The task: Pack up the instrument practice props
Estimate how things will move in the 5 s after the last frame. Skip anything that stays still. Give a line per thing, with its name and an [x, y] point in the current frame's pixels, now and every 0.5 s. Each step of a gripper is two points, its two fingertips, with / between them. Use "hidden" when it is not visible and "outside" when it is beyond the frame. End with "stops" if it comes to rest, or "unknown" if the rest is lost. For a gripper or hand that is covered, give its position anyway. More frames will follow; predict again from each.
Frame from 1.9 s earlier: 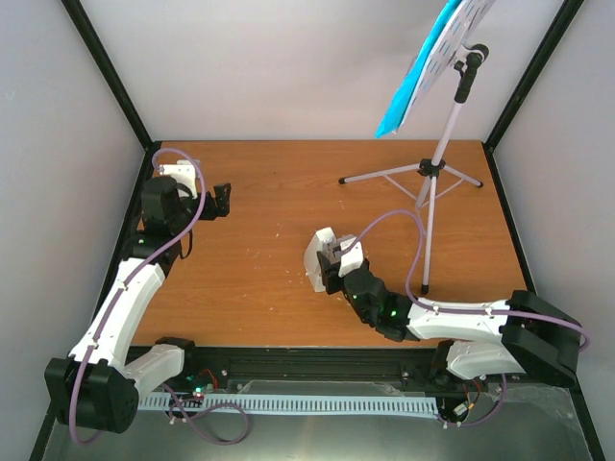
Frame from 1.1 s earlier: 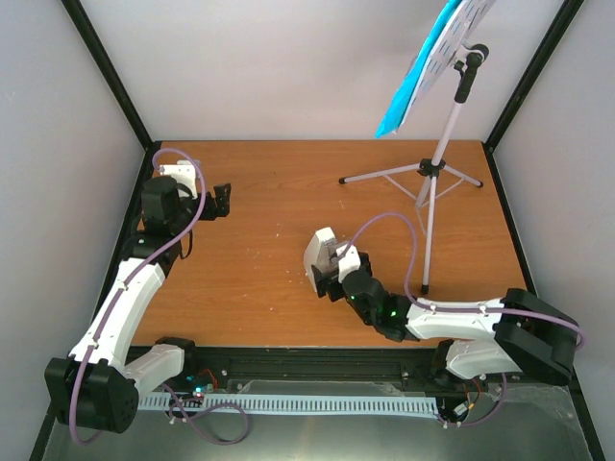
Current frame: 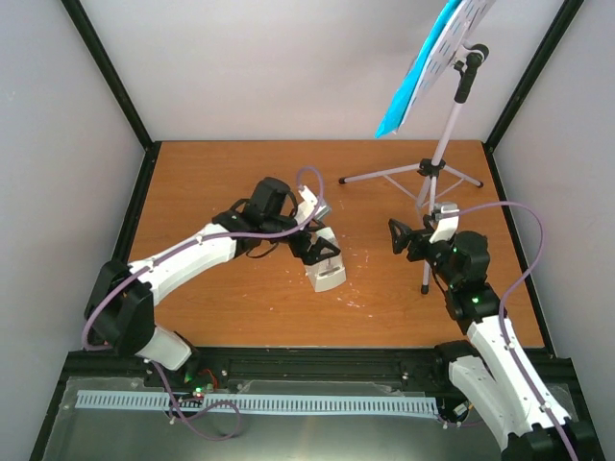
white metronome: [324, 259] [327, 264] [319, 260] [307, 255] [325, 262] [332, 265] [333, 265] [337, 264] [335, 250] [334, 247] [333, 244]
robot's left gripper: [324, 229]/[339, 253] [327, 237]/[337, 255] [325, 234]/[334, 249] [292, 230]/[320, 239] [307, 252]/[331, 259] [309, 244]/[331, 262] [326, 241]/[342, 265] [328, 242]/[339, 257] [314, 227]/[328, 233] stops
robot's right gripper: [391, 221]/[424, 217] [390, 226]/[422, 222] [392, 225]/[424, 222] [383, 233]/[412, 228] [378, 237]/[405, 232] [379, 236]/[405, 232] [378, 239]/[403, 234] [377, 241]/[402, 237] [342, 269]/[367, 257] [331, 281]/[359, 266] [333, 277]/[356, 264]

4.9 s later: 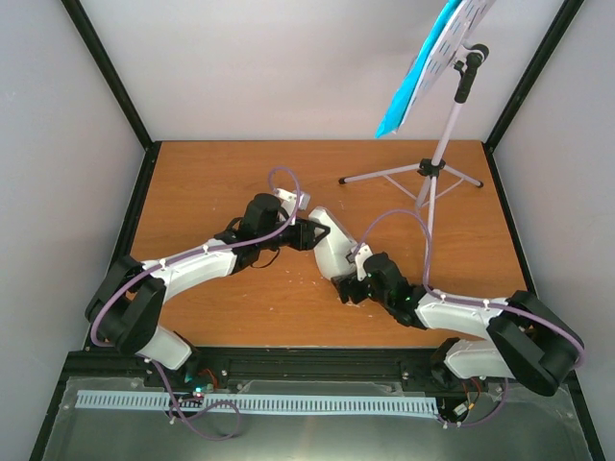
white metronome: [333, 245] [331, 241] [327, 252] [329, 268] [329, 276] [323, 289] [300, 290] [257, 276] [247, 272] stops
robot's left gripper: [313, 225]/[328, 230] [311, 223]/[325, 227] [314, 229]/[326, 240] [323, 245]/[334, 271] [283, 217]/[301, 237] [250, 188]/[271, 200] [219, 177]/[251, 188] [196, 179]/[233, 186] [189, 181]/[228, 188] [190, 181]/[229, 189] [196, 183]/[234, 192]
robot's right gripper: [332, 279]/[358, 265] [338, 274]/[349, 268] [340, 253]/[369, 238] [337, 253]/[348, 230] [322, 255]/[324, 233] [317, 283]/[324, 263] [282, 276]/[297, 257] [218, 259]/[239, 242] [248, 246]/[276, 215] [408, 178]/[443, 182] [431, 118]/[452, 118]

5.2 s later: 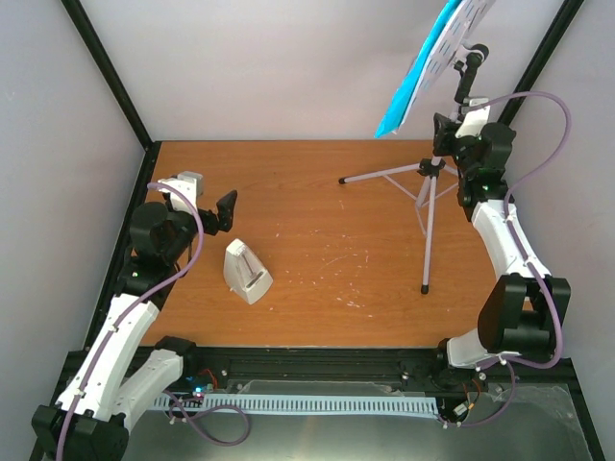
pink tripod music stand: [442, 134] [432, 139] [402, 142] [394, 142] [393, 141] [393, 141] [394, 142] [397, 144] [415, 144] [354, 126] [326, 120]
blue sheet music: [419, 65] [429, 77] [426, 89] [423, 91] [421, 90] [421, 90] [422, 91] [426, 94] [468, 94] [429, 65] [413, 54]
white sheet music: hidden [434, 46] [375, 35] [362, 33] [361, 33] [361, 33] [362, 33] [363, 35] [367, 36] [292, 38] [259, 44]
robot's left gripper: [197, 183]/[235, 192] [204, 183]/[240, 195] [236, 191]/[262, 213] [277, 207]/[293, 228] [314, 194]/[331, 210] [338, 195]/[352, 210] [350, 210]/[356, 221] [354, 211]/[356, 217] [363, 218]/[365, 221] [330, 216]/[333, 218] [326, 218]/[330, 218]
robot's right gripper: [435, 116]/[448, 115] [428, 125]/[434, 124] [367, 148]/[371, 144] [358, 153]/[368, 138] [381, 167]/[414, 151] [406, 197]/[443, 188] [411, 203]/[448, 197] [411, 204]/[447, 198] [414, 205]/[450, 202] [408, 208]/[440, 209] [388, 216]/[414, 216]

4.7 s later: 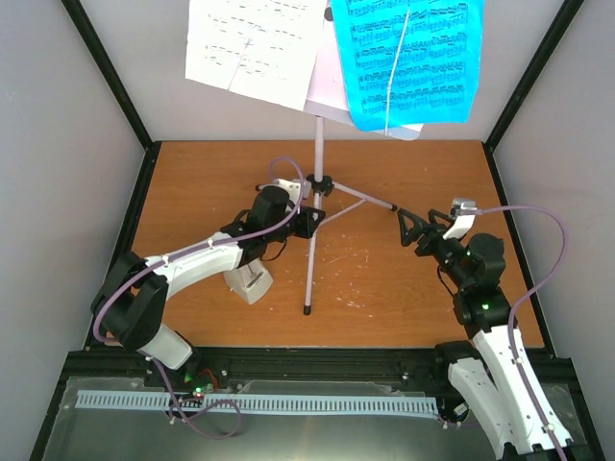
pink tripod music stand: [324, 117] [329, 122] [332, 125] [332, 125] [332, 125] [332, 125] [332, 125] [325, 123] [339, 123] [344, 123] [344, 123]
blue sheet music: [408, 51] [417, 56] [423, 60] [423, 60] [423, 60] [423, 60] [423, 60] [415, 57] [434, 52] [441, 51] [441, 51]
white sheet music: [256, 38] [262, 49] [266, 56] [266, 56] [266, 56] [266, 56] [266, 56] [260, 59] [285, 62] [294, 62] [294, 62]
robot's left gripper: [320, 214]/[324, 215] [328, 224]/[341, 224] [302, 196]/[328, 200] [245, 180]/[272, 185] [221, 182]/[254, 189] [208, 174]/[244, 183] [201, 171]/[239, 181] [191, 170]/[232, 179] [189, 176]/[229, 185] [198, 178]/[236, 187] [206, 151]/[236, 160]
robot's right gripper: [400, 210]/[429, 211] [377, 221]/[402, 219] [351, 233]/[377, 229] [322, 241]/[350, 235] [318, 234]/[342, 229] [321, 236]/[334, 233] [320, 236]/[336, 232] [322, 232]/[326, 231] [341, 235]/[344, 234] [330, 237]/[356, 225] [317, 243]/[336, 217]

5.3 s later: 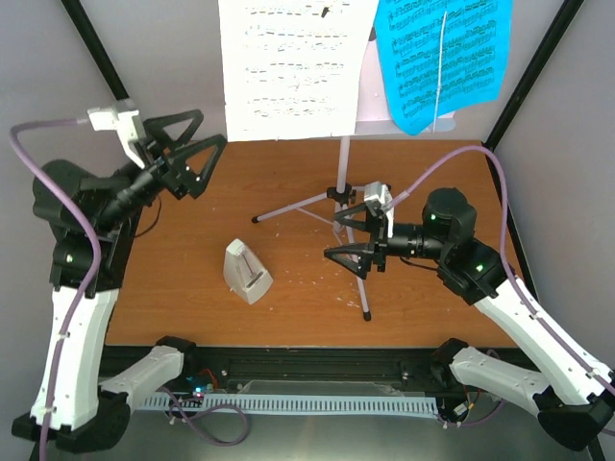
blue sheet music: [441, 51] [441, 51] [442, 51] [437, 44] [432, 35] stops
robot's left gripper: [202, 112]/[225, 134] [244, 93]/[259, 105] [253, 91]/[257, 98] [256, 110]/[256, 111] [262, 126]/[262, 127] [262, 127]/[267, 138] [221, 112]/[240, 136] [256, 110]/[264, 129] [281, 96]/[294, 110] [291, 89]/[302, 98] [300, 84]/[309, 92]
robot's right gripper: [326, 252]/[335, 217] [332, 195]/[353, 165] [331, 140]/[363, 120] [352, 112]/[383, 102] [349, 111]/[373, 100] [345, 110]/[359, 102] [341, 107]/[349, 102] [334, 100]/[338, 96] stops

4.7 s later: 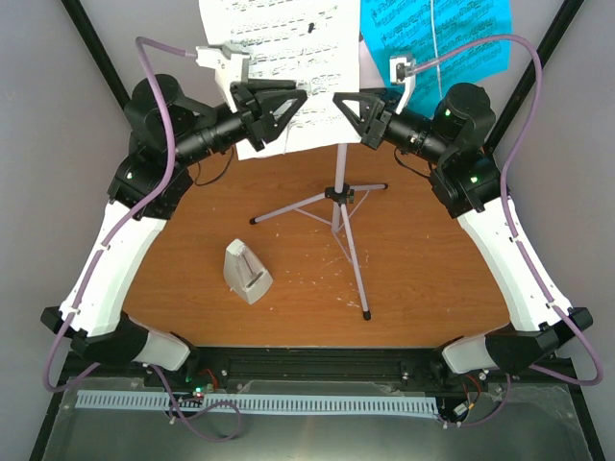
white sheet music: [285, 69] [286, 68] [288, 67] [322, 65] [444, 64] [477, 94] [398, 150] [353, 214] [335, 252] [350, 254] [359, 253]
robot's left gripper: [295, 87]/[305, 95] [303, 86]/[309, 91] [306, 90]/[307, 91] [303, 89]/[304, 90] [299, 85]/[304, 89] [282, 95]/[306, 123] [287, 151]/[297, 193] [291, 218]/[301, 244] [294, 242]/[309, 254] [299, 245]/[315, 252] [313, 245]/[325, 249]
robot's right gripper: [335, 97]/[335, 97] [336, 97]/[336, 97] [338, 98]/[338, 97] [367, 99]/[367, 98] [465, 116]/[465, 116] [460, 157]/[460, 156] [391, 212]/[391, 212] [362, 260]/[362, 260] [372, 272]/[372, 272] [385, 273]/[385, 273] [385, 276]/[385, 276]

